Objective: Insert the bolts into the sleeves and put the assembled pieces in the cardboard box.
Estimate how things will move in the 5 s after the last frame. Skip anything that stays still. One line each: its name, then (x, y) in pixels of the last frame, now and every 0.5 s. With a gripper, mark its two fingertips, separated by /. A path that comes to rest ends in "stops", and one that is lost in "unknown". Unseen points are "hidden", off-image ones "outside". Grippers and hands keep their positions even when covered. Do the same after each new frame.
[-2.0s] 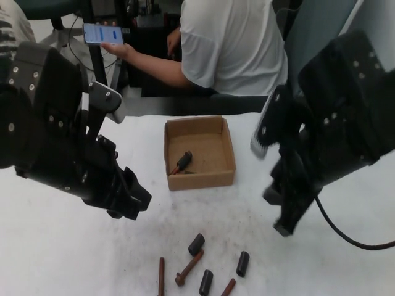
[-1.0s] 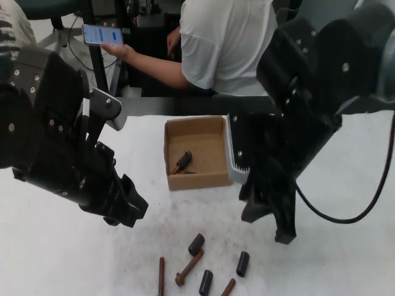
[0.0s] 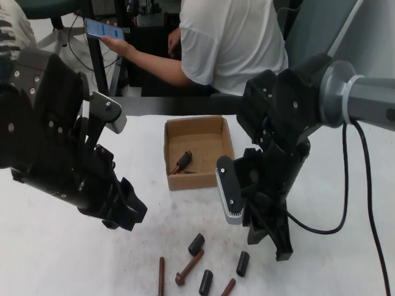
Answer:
black sleeve: (243, 263) (243, 263) (243, 263) (243, 263) (243, 263) (243, 263) (243, 263) (243, 263) (243, 260) (241, 260) (234, 245)
left gripper: (110, 227)/(124, 220) (112, 226)/(126, 218) (114, 224)/(128, 217) (117, 222)/(131, 215) stops
right gripper: (249, 243)/(244, 224) (247, 254)/(240, 237) (252, 255)/(245, 238) (258, 257)/(250, 239) (250, 260)/(241, 244) (241, 264)/(233, 249) (244, 264)/(236, 247) (246, 265)/(238, 248) (247, 269)/(239, 254) (246, 272)/(238, 257) (239, 254)/(235, 243)

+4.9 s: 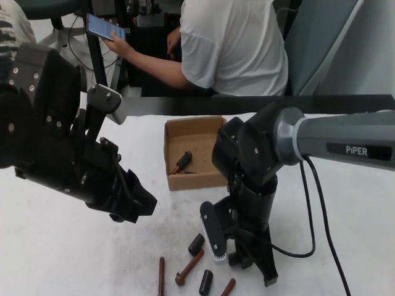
black sleeve: (239, 257) (216, 199) (222, 74) (238, 22) (249, 7) (255, 2) (256, 1) (256, 1) hidden hidden hidden
left gripper: (118, 220)/(133, 213) (117, 225)/(131, 218) (114, 229)/(128, 222) (131, 249)/(149, 245) (141, 266)/(160, 266) (142, 291)/(161, 287) (149, 288)/(168, 283) (145, 292)/(165, 288) (148, 295)/(165, 295) (149, 295)/(159, 295) (128, 292)/(134, 293)
right gripper: (244, 266)/(239, 255) (220, 207)/(218, 197) (220, 91)/(222, 76) (235, 52)/(239, 33) (244, 36)/(248, 19) (248, 28)/(253, 12) (249, 28)/(254, 11) (250, 26)/(255, 9) (255, 17)/(260, 2) (259, 13)/(263, 0) (259, 13)/(263, 0)

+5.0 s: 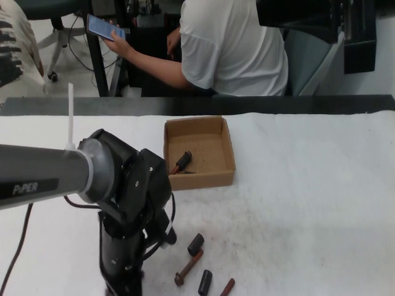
rusty bolt: hidden (154, 262) (150, 272) (152, 276) (154, 283) stops
left gripper: (128, 292)/(134, 293) (151, 261)/(154, 265) (148, 270)/(151, 275) (147, 271)/(153, 276) (146, 271)/(155, 274) (156, 235)/(170, 228) (179, 215)/(183, 202) (172, 270)/(173, 256) (163, 291)/(161, 276) (158, 293)/(155, 279) (154, 293)/(150, 278)
right gripper: (259, 13)/(263, 0) (259, 13)/(263, 0) (259, 13)/(263, 0) (259, 13)/(263, 0) (259, 13)/(263, 0) (258, 13)/(262, 0) (259, 12)/(264, 0) (266, 4)/(270, 0) (272, 0)/(276, 0) stops

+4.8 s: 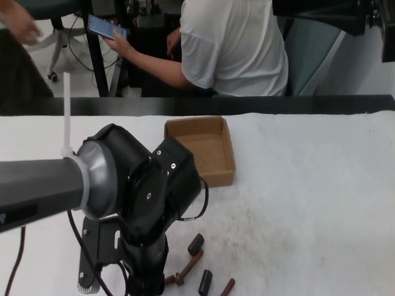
rusty bolt: (155, 286) (155, 286) (155, 286) (155, 286) (155, 286) (155, 283) (154, 280) (148, 277) (137, 265) (146, 192) (151, 107)
left gripper: (154, 292)/(151, 278) (153, 293)/(150, 279) (153, 294)/(150, 280) (153, 295)/(149, 281) (150, 294)/(147, 282) (150, 289)/(147, 281) (150, 284)/(148, 279) (144, 280)/(143, 274) (132, 267)/(133, 262) (144, 191)/(145, 184) (152, 103)/(152, 94)
right gripper: (273, 3)/(277, 0) (273, 3)/(277, 0) (273, 3)/(277, 0) (275, 2)/(279, 0) (281, 0)/(285, 0) (284, 0)/(288, 0) (286, 0)/(289, 0) (286, 0)/(289, 0) (286, 0)/(289, 0) (268, 28)/(272, 19) (248, 60)/(252, 42)

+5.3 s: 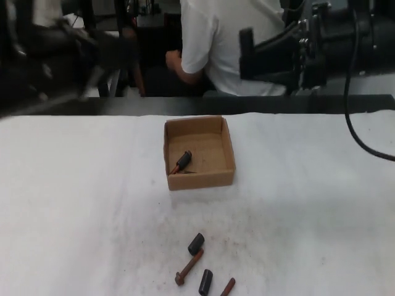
black sleeve: (247, 44) (204, 105) (193, 110) (184, 131) (181, 134) (177, 134) (176, 133) (180, 130) (180, 122) (179, 118) (180, 113)
rusty bolt: (135, 62) (127, 37) (139, 96) (149, 80) (156, 73) (165, 69) (172, 65) (172, 62) (173, 54) (175, 64) (178, 68)
left gripper: (133, 56)/(131, 46) (125, 27)/(122, 17) (139, 88)/(136, 80) (150, 72)/(148, 63) (158, 64)/(156, 55) (168, 61)/(166, 51) (177, 57)/(175, 47) (177, 54)/(175, 43) (178, 45)/(175, 33) (180, 55)/(177, 45) (183, 59)/(180, 50)
right gripper: (241, 68)/(245, 54) (198, 126)/(202, 113) (188, 131)/(191, 119) (179, 151)/(182, 140) (175, 155)/(178, 144) (172, 155)/(175, 143) (170, 154)/(174, 142) (173, 149)/(177, 136) (173, 140)/(177, 127) (171, 135)/(176, 123) (172, 129)/(177, 117)

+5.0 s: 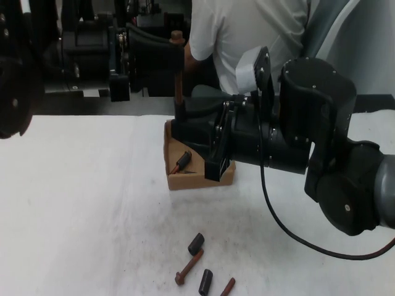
black sleeve: (180, 113) (175, 115) (175, 115) (183, 109) (183, 95) stops
rusty bolt: (178, 68) (175, 52) (175, 38) (175, 38) (176, 45) (176, 44) (177, 39) (178, 42) (179, 45) (182, 53) (183, 64)
left gripper: (183, 59)/(180, 50) (180, 45)/(178, 35) (181, 29)/(179, 20) (181, 29)/(179, 20) (182, 35)/(180, 25) (182, 34)/(179, 25) (182, 28)/(180, 20) (183, 31)/(180, 22) (184, 34)/(182, 25) (187, 42)/(184, 33) (188, 54)/(186, 45)
right gripper: (172, 129)/(177, 117) (169, 135)/(173, 121) (169, 136)/(173, 122) (176, 128)/(180, 115) (176, 115)/(180, 102) stops

